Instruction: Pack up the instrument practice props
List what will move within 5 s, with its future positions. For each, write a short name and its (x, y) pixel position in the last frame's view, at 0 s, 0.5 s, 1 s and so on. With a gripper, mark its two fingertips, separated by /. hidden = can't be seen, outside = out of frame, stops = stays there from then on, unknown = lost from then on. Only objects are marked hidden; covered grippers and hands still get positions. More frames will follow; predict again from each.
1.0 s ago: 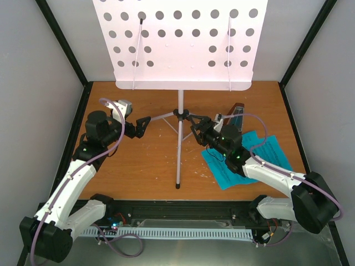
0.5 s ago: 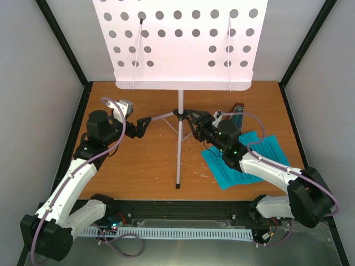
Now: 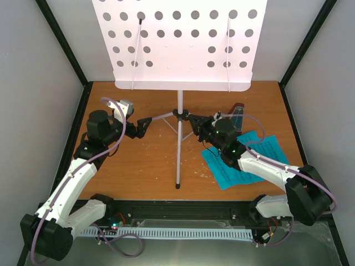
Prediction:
pale pink music stand: (180, 66) (180, 66) (180, 66) (180, 66) (180, 66) (180, 66) (178, 66) (173, 66) (167, 68) (172, 85) (177, 103)
robot's left gripper: (134, 110)/(151, 119) (136, 111)/(152, 120) (155, 120)/(165, 128) (164, 135)/(169, 138) (174, 136)/(178, 138) (178, 133)/(182, 135) (182, 136)/(184, 137) (177, 129)/(178, 131) (173, 131)/(174, 132) (175, 137)/(176, 138) (174, 148)/(176, 148)
robot's right gripper: (189, 116)/(189, 117) (195, 117)/(197, 125) (203, 105)/(209, 104) (184, 94)/(188, 87) (178, 92)/(180, 84) (176, 88)/(176, 81) (175, 85)/(175, 80) (169, 89)/(169, 84) (162, 96)/(164, 92) (168, 96)/(170, 95) (171, 113)/(173, 114)

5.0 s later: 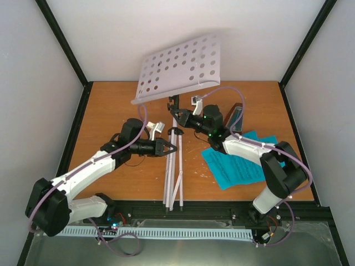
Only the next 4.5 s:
pale pink music stand: (177, 102) (176, 111) (176, 116) (176, 121) (178, 119) (181, 115) (183, 116) stops
robot's left gripper: (174, 147)/(176, 147) (173, 152)/(175, 152) (173, 154)/(175, 153) (174, 155)/(176, 155) (173, 152)/(175, 151) (178, 142)/(179, 142) (180, 138)/(192, 135) (145, 92)/(159, 95) (74, 122)/(88, 111) (85, 130)/(101, 124)
robot's right gripper: (171, 112)/(173, 113) (171, 121)/(174, 122) (171, 125)/(174, 126) (172, 129)/(175, 130) (173, 133)/(180, 133) (176, 124)/(188, 121) (200, 113)/(218, 108) (231, 93)/(253, 93) (271, 110)/(291, 120) (254, 134)/(273, 140)

